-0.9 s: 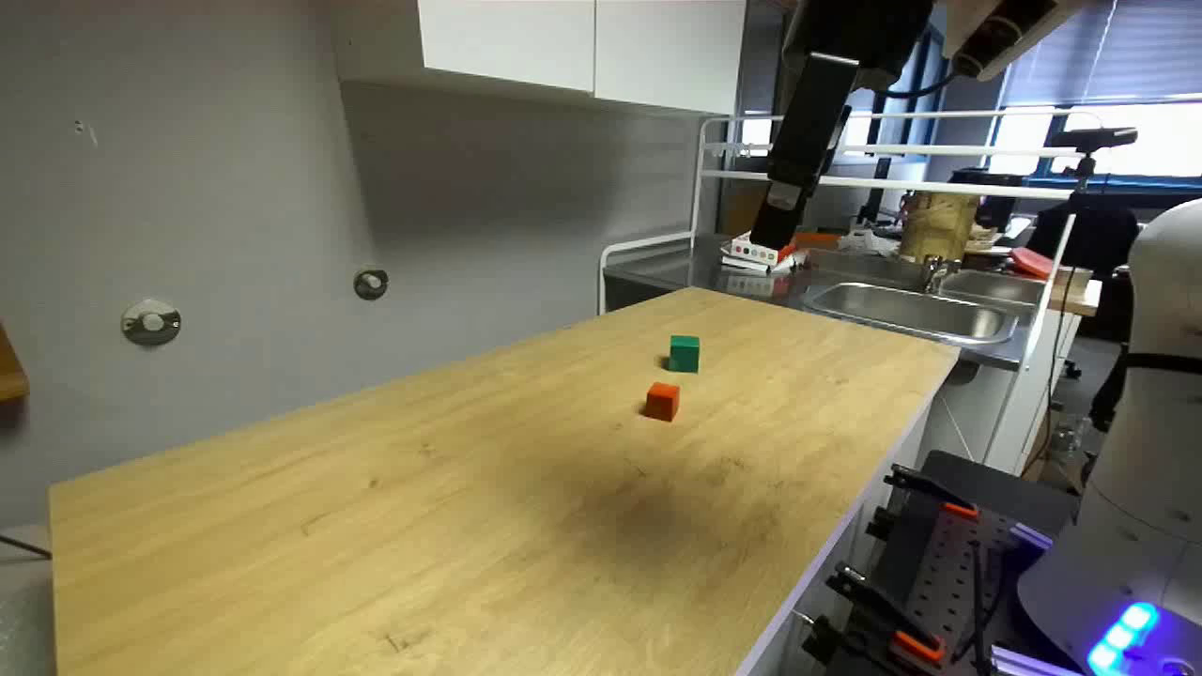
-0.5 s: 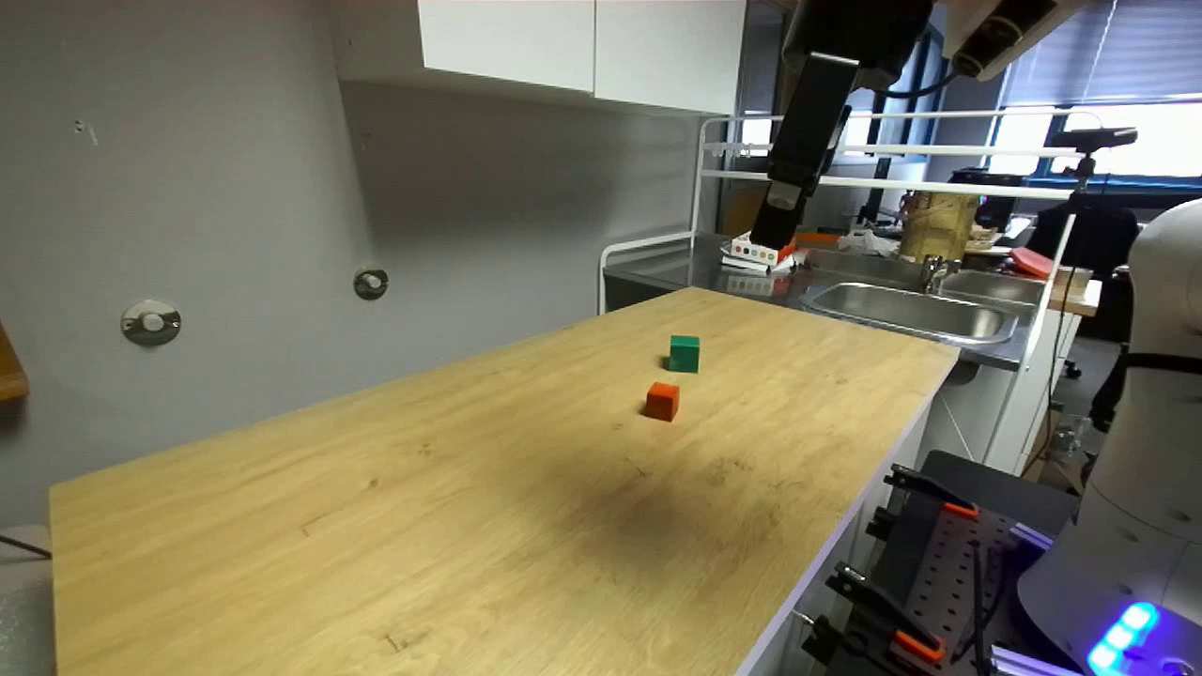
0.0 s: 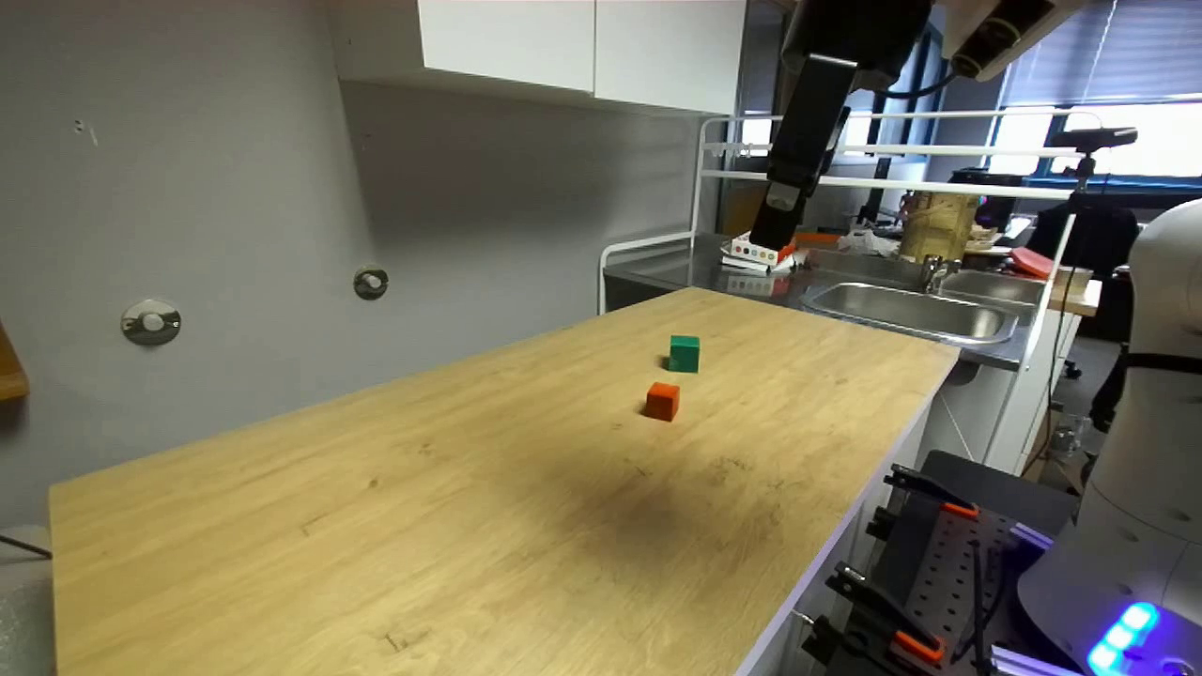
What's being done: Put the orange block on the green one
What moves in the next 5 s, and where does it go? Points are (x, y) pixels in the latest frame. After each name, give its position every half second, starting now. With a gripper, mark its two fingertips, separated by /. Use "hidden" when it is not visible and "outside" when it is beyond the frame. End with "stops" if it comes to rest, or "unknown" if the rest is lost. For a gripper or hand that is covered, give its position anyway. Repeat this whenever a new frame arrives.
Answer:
orange block: (661, 402) (661, 402) (661, 402) (661, 402) (661, 402) (660, 402) (654, 397) (645, 368) (649, 325) (673, 311) (686, 310)
gripper: (774, 237)/(764, 240) (731, 238)/(703, 240) (709, 276)/(674, 286) (705, 322)/(667, 333) (692, 357)/(653, 368) (687, 393)/(649, 407) (664, 402)/(645, 409) (650, 373)/(631, 378) (657, 330)/(639, 333) (683, 312)/(665, 314) (695, 317)/(677, 318)

